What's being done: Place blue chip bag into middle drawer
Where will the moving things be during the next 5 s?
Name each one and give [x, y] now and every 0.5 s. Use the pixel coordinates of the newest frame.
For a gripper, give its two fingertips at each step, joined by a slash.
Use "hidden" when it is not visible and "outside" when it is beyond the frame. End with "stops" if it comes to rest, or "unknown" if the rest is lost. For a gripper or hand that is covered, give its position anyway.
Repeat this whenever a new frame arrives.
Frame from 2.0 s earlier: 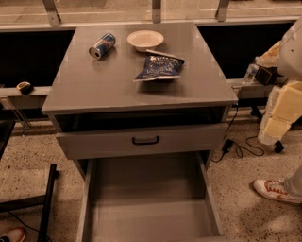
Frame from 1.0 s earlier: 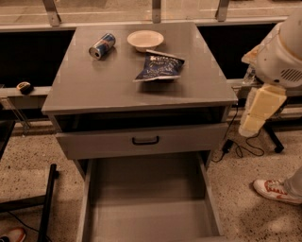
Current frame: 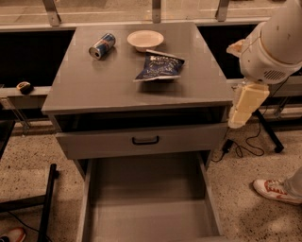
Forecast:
blue chip bag: [159, 67] [159, 67] [159, 67] [159, 67] [159, 66] [159, 66] [159, 65] [162, 70] [168, 81] [188, 98] [209, 115]
robot gripper: [227, 50]/[233, 125] [210, 49]/[215, 110] [194, 48]/[197, 95] [180, 50]/[181, 84] [171, 58]/[172, 82] [162, 66]/[163, 80] [159, 72]/[159, 78] [165, 67]/[165, 72] [173, 59]/[173, 65] [195, 71]/[195, 79] [218, 83]/[216, 93]

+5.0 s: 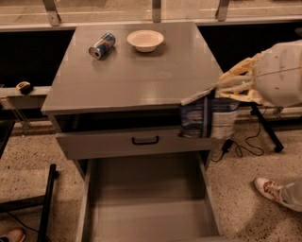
blue chip bag: [209, 115] [198, 136] [193, 151] [191, 156] [182, 162] [170, 168] [161, 174] [159, 178] [160, 181] [160, 182] [162, 198]
robot gripper: [218, 83]/[216, 93] [205, 116]/[205, 122] [201, 133]/[201, 138] [200, 139]/[199, 144] [190, 147]/[189, 151] [177, 156]/[177, 160] [167, 164]/[167, 166] [166, 168]/[165, 171] [166, 170]/[166, 173] [166, 171]/[166, 174] [172, 162]/[172, 191]

